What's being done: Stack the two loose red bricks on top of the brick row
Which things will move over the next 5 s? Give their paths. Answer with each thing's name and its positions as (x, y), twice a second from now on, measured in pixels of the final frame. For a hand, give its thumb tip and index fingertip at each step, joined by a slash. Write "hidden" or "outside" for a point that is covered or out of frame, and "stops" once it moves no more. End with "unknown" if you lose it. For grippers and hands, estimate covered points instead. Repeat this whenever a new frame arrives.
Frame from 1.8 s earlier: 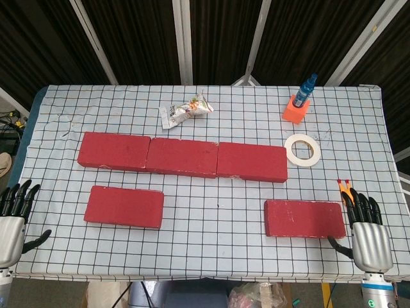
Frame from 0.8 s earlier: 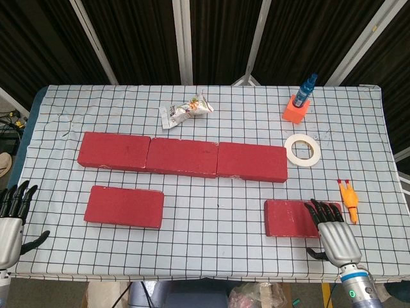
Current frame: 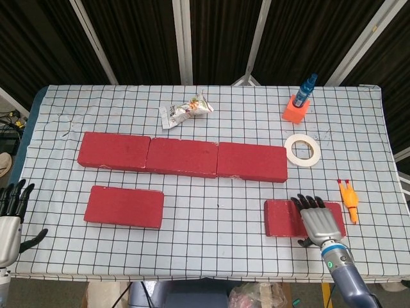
scuffed red brick: (305, 219) (305, 218) (305, 216) (302, 202) (286, 173) (257, 155) (234, 153) (222, 154) (218, 154) stops
left robot hand: (47, 230)/(33, 184) (49, 230)/(36, 184) (49, 230)/(38, 184) (49, 229)/(38, 184) (47, 227)/(35, 181) (45, 223)/(31, 178) (42, 222)/(26, 176) (37, 221)/(19, 176) (35, 221)/(17, 176) stops
right robot hand: (299, 241)/(292, 198) (297, 238)/(290, 196) (297, 235)/(291, 196) (294, 222)/(289, 182) (277, 192)/(274, 151) (246, 171)/(242, 132) (223, 168)/(220, 130) (211, 169)/(209, 131) (207, 169)/(206, 132) stops

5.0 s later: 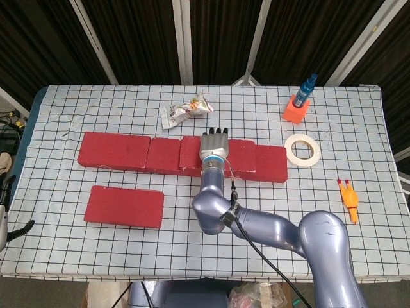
left robot hand: (33, 221)/(15, 176) (33, 221)/(15, 176) (33, 221)/(14, 176) (35, 221)/(17, 176) (51, 228)/(42, 182) (70, 228)/(70, 181) (84, 230)/(94, 183) (104, 228)/(116, 183) (108, 224)/(120, 182) (111, 224)/(122, 183) (111, 223)/(123, 182)
right robot hand: (206, 171)/(204, 133) (205, 171)/(204, 132) (205, 171)/(203, 131) (215, 171)/(213, 130) (277, 173)/(279, 126) (322, 218)/(331, 170) (341, 235)/(361, 190) (339, 230)/(357, 186) (335, 232)/(352, 187) (333, 232)/(350, 188) (332, 234)/(349, 189)

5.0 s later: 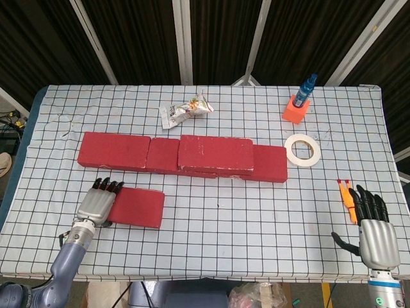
red brick: (125, 206) (124, 205) (124, 205) (124, 205) (123, 205) (127, 203) (127, 185) (125, 155) (128, 151) (131, 148) (135, 149)
left robot hand: (111, 223)/(123, 182) (111, 221)/(123, 181) (111, 222)/(122, 181) (111, 222)/(122, 181) (110, 221)/(121, 182) (112, 219)/(124, 181) (111, 203)/(122, 162) (110, 173)/(122, 133) (114, 167)/(125, 129) (118, 163)/(129, 126) (123, 163)/(133, 127)
right robot hand: (332, 234)/(349, 189) (332, 234)/(350, 189) (332, 234)/(350, 189) (333, 234)/(351, 189) (333, 234)/(350, 189) (332, 234)/(350, 189) (334, 232)/(353, 188) (341, 228)/(360, 185) (342, 227)/(362, 184) (344, 226)/(365, 183) (345, 225)/(366, 183)

